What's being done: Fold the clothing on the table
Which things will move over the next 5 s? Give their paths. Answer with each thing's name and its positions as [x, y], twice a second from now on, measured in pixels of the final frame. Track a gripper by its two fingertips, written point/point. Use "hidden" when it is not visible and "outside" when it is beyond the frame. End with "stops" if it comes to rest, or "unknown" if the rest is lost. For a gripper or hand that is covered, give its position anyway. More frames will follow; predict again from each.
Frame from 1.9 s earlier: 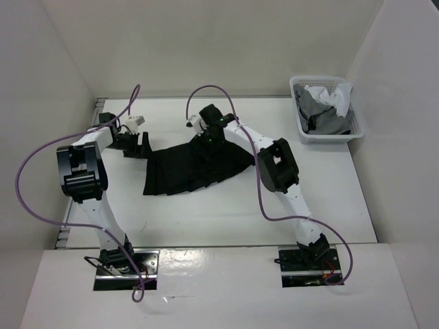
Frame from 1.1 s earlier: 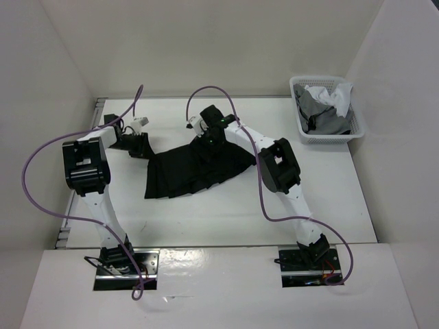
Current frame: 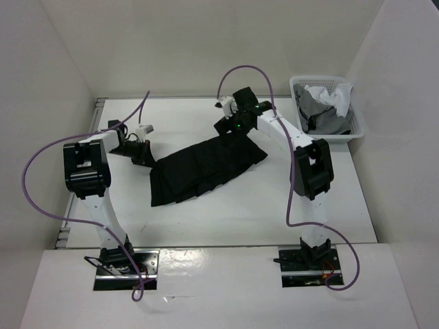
black pleated skirt: [204, 167] [205, 167] [208, 165] [208, 166] [208, 166] [208, 167] [208, 168] [207, 169] [206, 168] [197, 175] [195, 177]
robot's left gripper: [157, 167]/[157, 167] [157, 167]/[157, 167] [157, 169]/[157, 169] [157, 170]/[157, 170] [157, 170]/[157, 170] [158, 172]/[158, 172] [159, 172]/[159, 172] stops
robot's right gripper: [224, 146]/[238, 133] [236, 162]/[250, 150] [247, 151]/[263, 141] [248, 152]/[264, 142] [248, 154]/[264, 143] [248, 154]/[262, 144] [253, 150]/[257, 148] [254, 150]/[254, 150] [250, 141]/[250, 141] [222, 151]/[222, 151] [212, 153]/[212, 153]

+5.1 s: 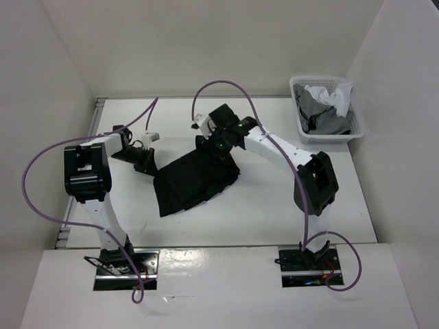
black pleated skirt: [195, 178] [196, 180] [196, 180] [195, 180] [196, 180] [196, 179] [194, 182] [191, 186] [188, 191] [187, 193] [184, 194]
robot's right gripper: [215, 155]/[215, 155] [220, 176]/[225, 169] [216, 182]/[225, 169] [218, 179]/[223, 172] [220, 176]/[221, 175] [220, 169]/[221, 167] [211, 163]/[212, 161] [190, 174]/[191, 172] [179, 181]/[180, 179] [168, 190]/[169, 188] [162, 195]/[162, 193]

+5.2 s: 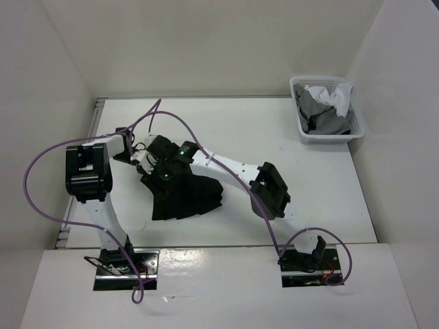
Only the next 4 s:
black pleated skirt: [183, 195] [182, 193] [179, 190] [176, 188] stops
robot's left gripper: [162, 178]/[162, 178] [158, 176]/[159, 176] [120, 157]/[135, 162] [141, 152]/[152, 159] [163, 178]/[167, 177] [141, 125]/[153, 136] [105, 161]/[132, 163] [100, 164]/[127, 164] [100, 164]/[127, 163]
robot's right gripper: [156, 200]/[161, 192] [160, 204]/[166, 185] [225, 154]/[240, 135] [265, 164]/[286, 148] [265, 170]/[285, 154] [277, 164]/[299, 150] [302, 151]/[330, 149] [304, 153]/[331, 153] [305, 152]/[333, 153]

